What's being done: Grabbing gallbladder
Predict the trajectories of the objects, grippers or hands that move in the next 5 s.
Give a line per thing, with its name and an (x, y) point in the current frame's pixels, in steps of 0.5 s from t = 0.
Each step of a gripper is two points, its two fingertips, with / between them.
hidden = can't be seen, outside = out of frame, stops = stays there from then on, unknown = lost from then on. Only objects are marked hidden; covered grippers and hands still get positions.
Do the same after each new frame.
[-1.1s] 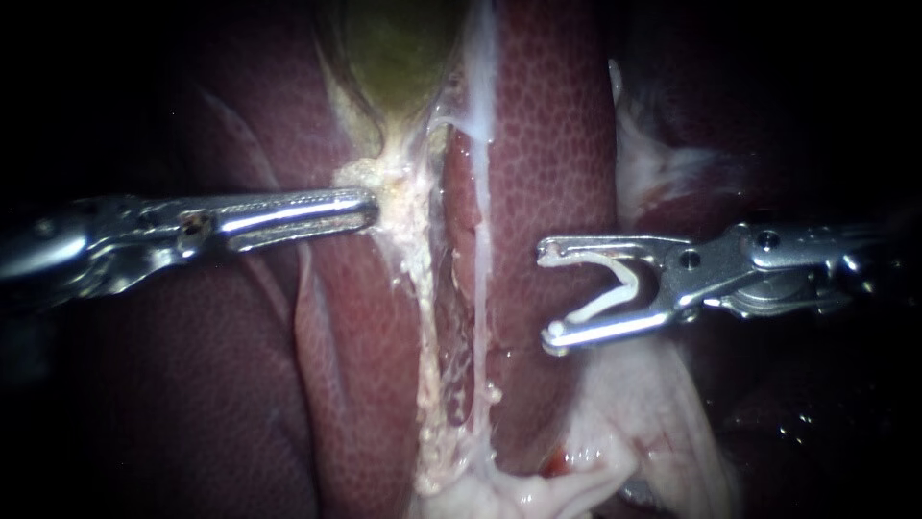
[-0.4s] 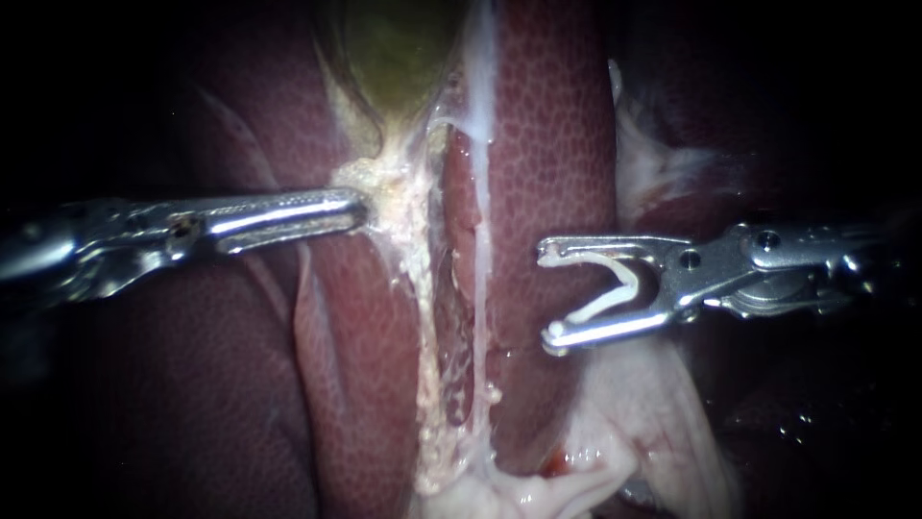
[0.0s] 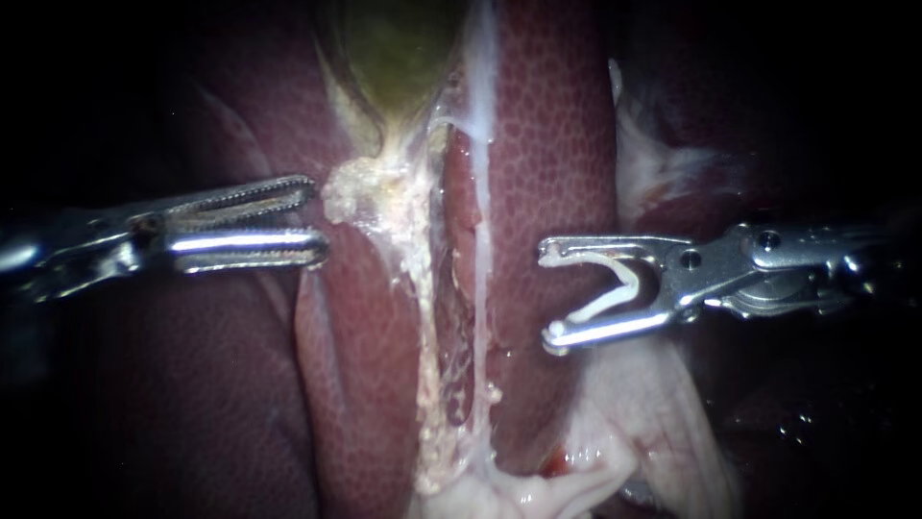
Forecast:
green gallbladder with pale neck: (395, 98) (396, 98) (401, 98) (404, 100) (398, 102) (395, 99) (396, 99) (396, 99) (396, 99) (376, 85) (372, 84)
left gripper: (313, 187)/(327, 249) (308, 153)/(334, 249) (349, 159)/(376, 255) (374, 173)/(399, 270) (381, 185)/(402, 286) (367, 166)/(389, 275) (380, 165)/(405, 259) (386, 175)/(405, 234) (388, 192)/(395, 205) (310, 148)/(316, 160) (298, 144)/(304, 154)

